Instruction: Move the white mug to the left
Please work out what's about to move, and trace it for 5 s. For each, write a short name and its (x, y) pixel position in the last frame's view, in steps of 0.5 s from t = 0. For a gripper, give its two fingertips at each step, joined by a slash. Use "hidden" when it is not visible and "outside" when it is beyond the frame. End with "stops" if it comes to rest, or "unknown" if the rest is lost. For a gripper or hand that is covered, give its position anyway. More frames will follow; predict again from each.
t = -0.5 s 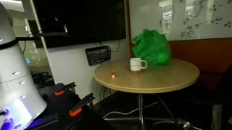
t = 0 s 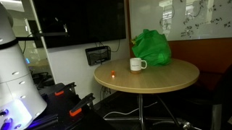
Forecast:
white mug: (137, 66) (137, 66) (137, 66) (137, 66) (137, 66) (137, 66) (137, 66) (137, 66) (136, 65) (133, 63) (129, 61)
gripper: outside (117, 19)/(114, 21) (124, 41)/(125, 41) (127, 54)/(130, 52) (131, 56)/(134, 55) (131, 57)/(134, 56) (134, 58)/(137, 56) (131, 65)/(134, 64) (134, 68)/(135, 68) (135, 66)/(136, 66) (129, 63)/(129, 63)

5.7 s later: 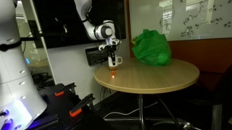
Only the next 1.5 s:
gripper: (115, 64)/(114, 64) (113, 66)/(113, 65) (115, 64)/(115, 62) (116, 53)/(115, 50)

